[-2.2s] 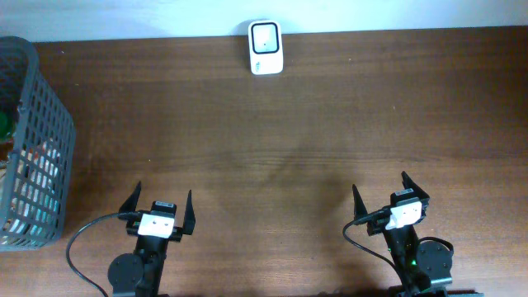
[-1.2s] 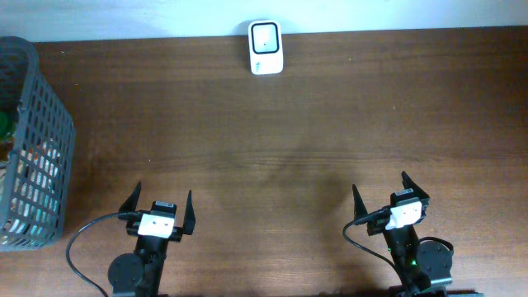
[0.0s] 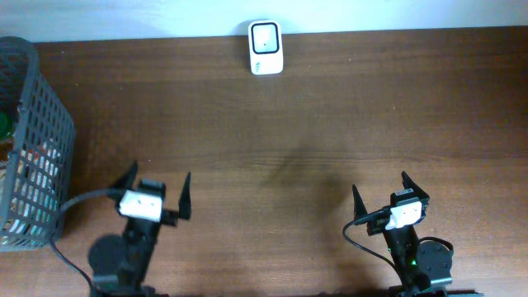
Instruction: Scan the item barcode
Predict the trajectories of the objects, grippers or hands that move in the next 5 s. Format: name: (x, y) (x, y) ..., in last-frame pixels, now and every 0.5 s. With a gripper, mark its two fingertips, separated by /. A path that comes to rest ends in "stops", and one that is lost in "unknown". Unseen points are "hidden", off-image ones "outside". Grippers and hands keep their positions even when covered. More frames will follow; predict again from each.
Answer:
robot's left gripper: (140, 162)/(189, 173) (147, 95)/(194, 108) (114, 56)/(162, 55) outside outside outside outside outside/(6, 173) outside/(9, 181) outside/(16, 177) outside/(10, 175)

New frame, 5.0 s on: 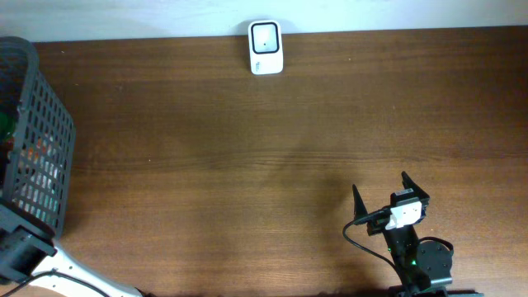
beige and brown food pouch: (18, 177) (17, 177) (15, 175) (11, 171) (10, 155) (14, 122) (18, 90) (87, 82) (212, 118) (267, 149) (293, 153)
robot's left gripper: outside/(10, 175) outside outside outside outside outside outside (80, 41)/(80, 41) (229, 95)/(229, 95) (275, 134)/(275, 134) (274, 122)/(311, 130)

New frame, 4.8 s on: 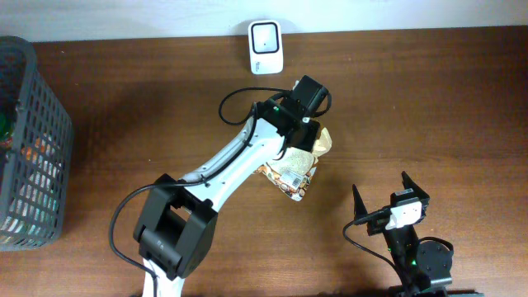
robot's left gripper: (286, 129)/(310, 136) (228, 68)/(270, 74) outside/(43, 46) outside outside/(16, 161) outside/(25, 187) (10, 207)/(33, 193) outside/(27, 192) (26, 196)/(28, 195) (20, 193)/(20, 193) outside

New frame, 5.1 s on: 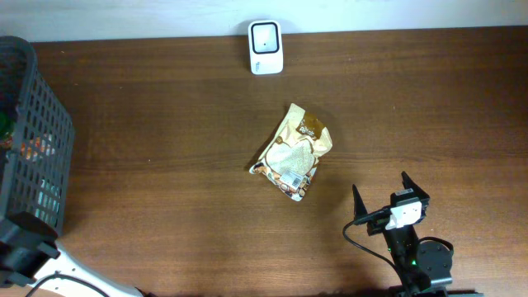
white tube with gold cap: hidden (15, 62) (161, 92) (217, 139) (226, 154) stops
robot's left gripper: outside outside (168, 78)/(168, 78) (218, 127)/(218, 127) (208, 133)/(223, 128) outside/(31, 62) outside outside/(13, 176) (2, 215)/(31, 188) (13, 211)/(38, 188) (15, 203)/(37, 179)

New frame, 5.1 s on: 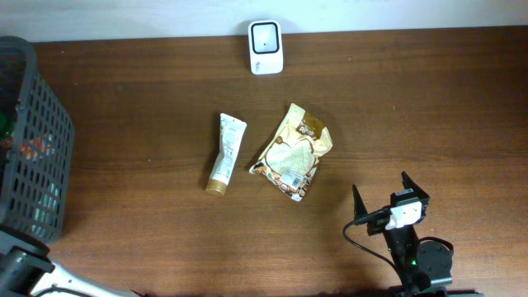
teal wipes packet: (45, 208) (45, 208) (42, 209) (33, 208) hidden hidden (125, 122) (176, 157) (186, 167) stops
robot's left gripper: (12, 200)/(33, 176) (11, 211)/(34, 187) (25, 213)/(41, 198) (25, 198)/(27, 197) outside outside (150, 118)/(151, 118) (176, 148)/(178, 148) (152, 105)/(193, 100) outside/(9, 53) outside/(6, 113)

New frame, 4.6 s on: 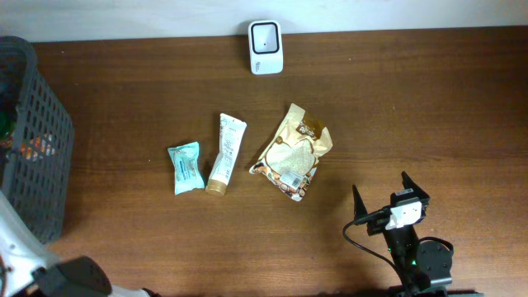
small orange and white pack: (37, 148) (37, 148) (39, 149) (43, 148) (49, 146) hidden (180, 83) (230, 108) (264, 127) stops
robot's left gripper: outside outside/(9, 113) outside/(29, 124) (18, 151)/(40, 137) (31, 147)/(31, 147) outside (76, 63)/(76, 63) (236, 115)/(236, 115) (235, 118)/(268, 115) (45, 30)/(96, 12) outside

